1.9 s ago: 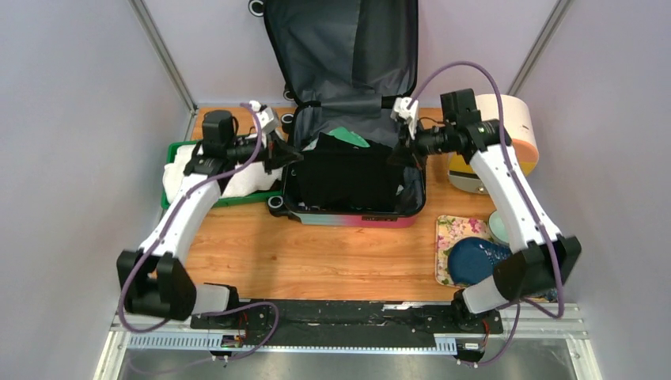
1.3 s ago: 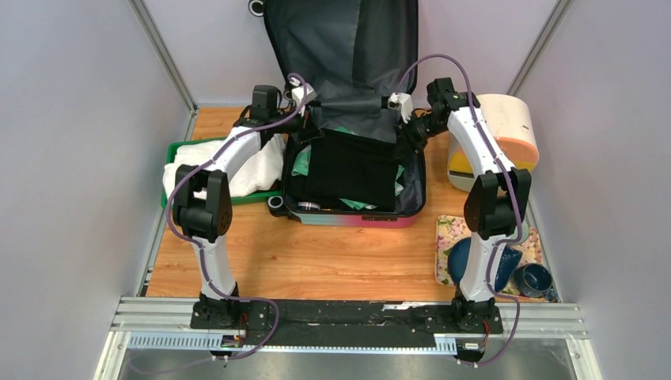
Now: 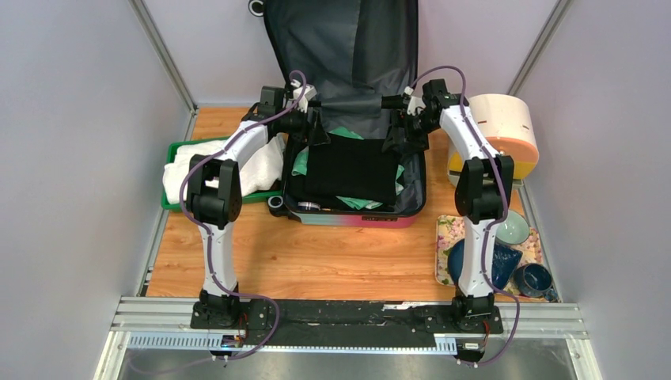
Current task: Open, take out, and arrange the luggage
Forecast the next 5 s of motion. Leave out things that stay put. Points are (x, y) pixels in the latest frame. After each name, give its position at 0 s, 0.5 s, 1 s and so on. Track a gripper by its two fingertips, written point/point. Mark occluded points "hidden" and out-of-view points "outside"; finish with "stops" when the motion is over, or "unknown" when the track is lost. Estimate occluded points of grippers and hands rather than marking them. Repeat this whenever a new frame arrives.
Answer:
folded black garment: (352, 170) (352, 170) (353, 169) (348, 171) (340, 175) (338, 176) (338, 176) (338, 174) (295, 111) (238, 145) (231, 163)
robot's left gripper: (318, 135)/(330, 140) (317, 136)/(329, 142) (315, 136)/(327, 142) (300, 132)/(310, 147) (312, 142)/(315, 165) (317, 131)/(321, 156) (326, 134)/(325, 146) (322, 142)/(322, 142) (263, 79)/(263, 79) (189, 112)/(189, 112) (179, 148)/(179, 148)
robot's right gripper: (385, 150)/(404, 154) (380, 155)/(403, 156) (391, 156)/(391, 156) (370, 161)/(370, 161) (362, 194)/(362, 193) (363, 197)/(363, 197) (364, 198)/(364, 198) (368, 185)/(368, 185) (345, 104)/(345, 104) (276, 128)/(276, 128) (261, 148)/(261, 148)

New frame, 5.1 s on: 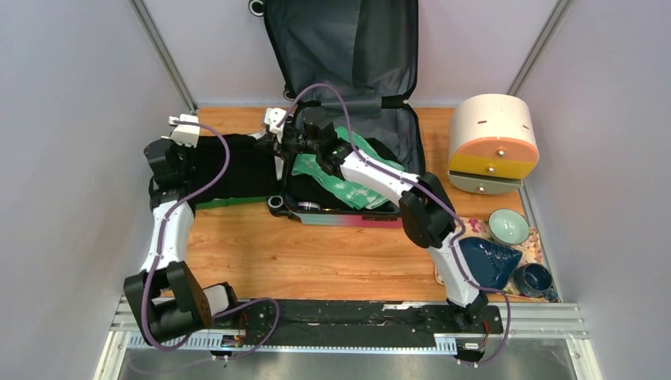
green tie-dye garment: (347, 168) (347, 168) (347, 168) (347, 168) (347, 168) (347, 168) (347, 167) (352, 162) (357, 157) (362, 156) (365, 155)
robot's left gripper: (177, 147)/(177, 147) (169, 139)/(190, 142) (176, 90)/(200, 98) (306, 136)/(317, 146) (308, 143)/(319, 151) (294, 150)/(307, 154) (286, 151)/(299, 154) (284, 147)/(296, 151) (303, 144)/(310, 166) (328, 149)/(328, 172) (332, 146)/(332, 146)
robot's right gripper: (257, 144)/(257, 144) (256, 147)/(268, 123) (305, 119)/(323, 97) (377, 190)/(388, 177) (385, 198)/(389, 177) (342, 201)/(348, 183) (347, 202)/(353, 185) (356, 190)/(356, 190) (370, 170)/(371, 170) (370, 168)/(371, 167) (366, 174)/(376, 155)

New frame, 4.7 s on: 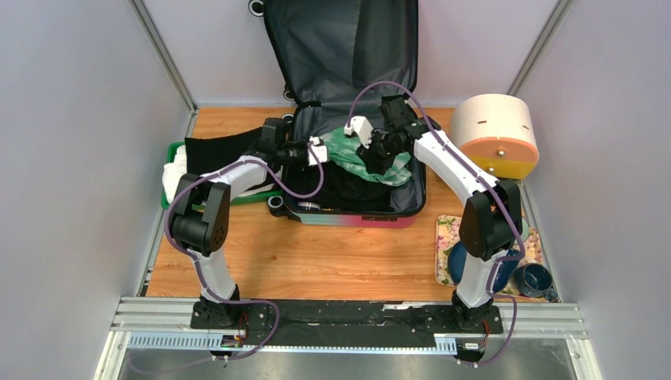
green tie-dye garment: (364, 156) (367, 153) (366, 149) (308, 129) (250, 109) (228, 144) (228, 154) stops
robot's left gripper: (330, 156)/(330, 156) (333, 141)/(333, 141) (332, 134)/(332, 134) (305, 86)/(305, 86) (214, 80)/(214, 80) (198, 159)/(198, 159) (185, 148)/(200, 166) (205, 163)/(219, 173) (219, 186)/(232, 191) (236, 126)/(251, 139) (295, 158)/(304, 170)
robot's right gripper: (369, 171)/(372, 163) (362, 177)/(375, 158) (371, 163)/(374, 159) (353, 107)/(355, 103) (270, 90)/(272, 87) (245, 156)/(246, 153) (245, 188)/(242, 162) (264, 164)/(265, 137) (339, 161)/(351, 148) (364, 176)/(375, 165) (366, 186)/(376, 177)

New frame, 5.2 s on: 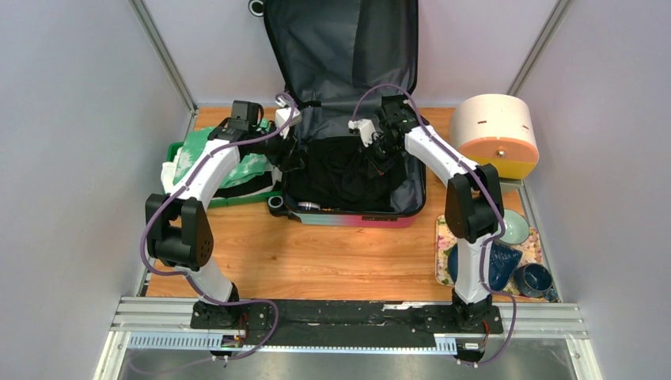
robot's left gripper: (294, 154)/(304, 165) (278, 150)/(289, 156) (293, 159)/(303, 169) (292, 152)/(303, 158) (279, 154)/(291, 158) (277, 157)/(289, 160) (277, 156)/(289, 159) (288, 162)/(298, 176) (313, 158)/(314, 174) (315, 156)/(316, 177) (326, 156)/(323, 178)
robot's right gripper: (369, 178)/(370, 177) (333, 159)/(333, 159) (370, 168)/(373, 165) (360, 181)/(369, 163) (318, 192)/(327, 175) (324, 186)/(332, 175) (323, 179)/(328, 174) (334, 162)/(334, 162) (332, 153)/(332, 153) (334, 159)/(334, 159) (334, 160)/(334, 160)

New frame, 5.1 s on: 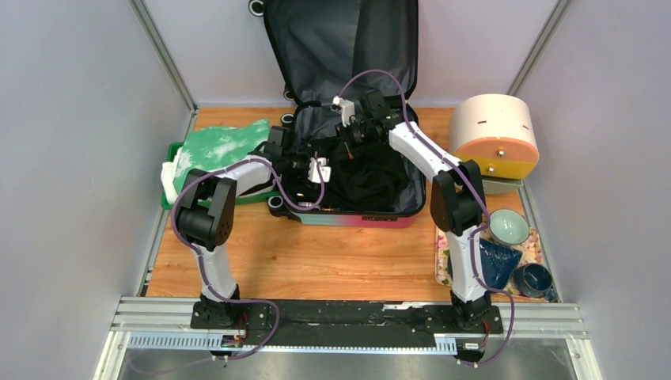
crumpled black garment: (350, 173) (350, 173) (349, 173) (349, 172) (349, 172) (349, 172) (349, 172) (349, 172) (349, 171) (345, 167) (338, 160)
robot's left gripper: (327, 156)/(324, 178) (331, 168)/(331, 168) (328, 152)/(328, 152) (328, 149)/(328, 149) (331, 148)/(331, 148) (330, 149)/(330, 149) (333, 151)/(333, 159) (335, 160)/(332, 178) (337, 168)/(337, 168) (336, 151)/(336, 151) (324, 137)/(324, 137)
robot's right gripper: (334, 160)/(334, 160) (331, 158)/(343, 153) (332, 168)/(347, 153) (373, 150)/(393, 141) (332, 166)/(352, 153) (352, 161)/(353, 161) (374, 154)/(375, 154) (378, 158)/(389, 150) (390, 174)/(404, 163) (390, 171)/(406, 159) (387, 164)/(403, 154)

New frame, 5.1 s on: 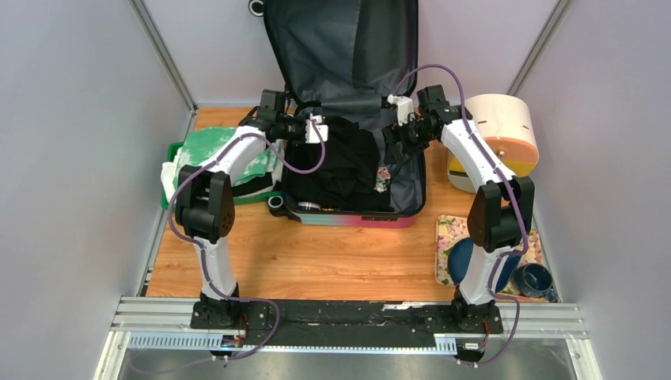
crumpled black garment: (337, 158) (295, 134) (255, 138) (236, 143) (224, 146) stops
black floral-print garment: (341, 186) (341, 186) (341, 186) (341, 186) (341, 186) (341, 186) (341, 186) (341, 186) (342, 185) (348, 181) (355, 180)
robot's left gripper: (322, 133)/(322, 133) (277, 109)/(277, 109) (220, 125)/(220, 125) (194, 147)/(194, 147) (185, 158)/(192, 180) (163, 154)/(173, 177) (217, 129)/(229, 144) (286, 157)/(295, 173) (294, 140)/(308, 152) (308, 140)/(325, 150) (308, 145)/(327, 152)
robot's right gripper: (386, 163)/(403, 153) (382, 158)/(399, 150) (378, 156)/(394, 148) (374, 158)/(390, 149) (373, 158)/(388, 150) (371, 159)/(386, 151) (366, 175)/(379, 164) (379, 181)/(395, 168) (383, 177)/(384, 177) (400, 162)/(400, 162) (409, 159)/(409, 159)

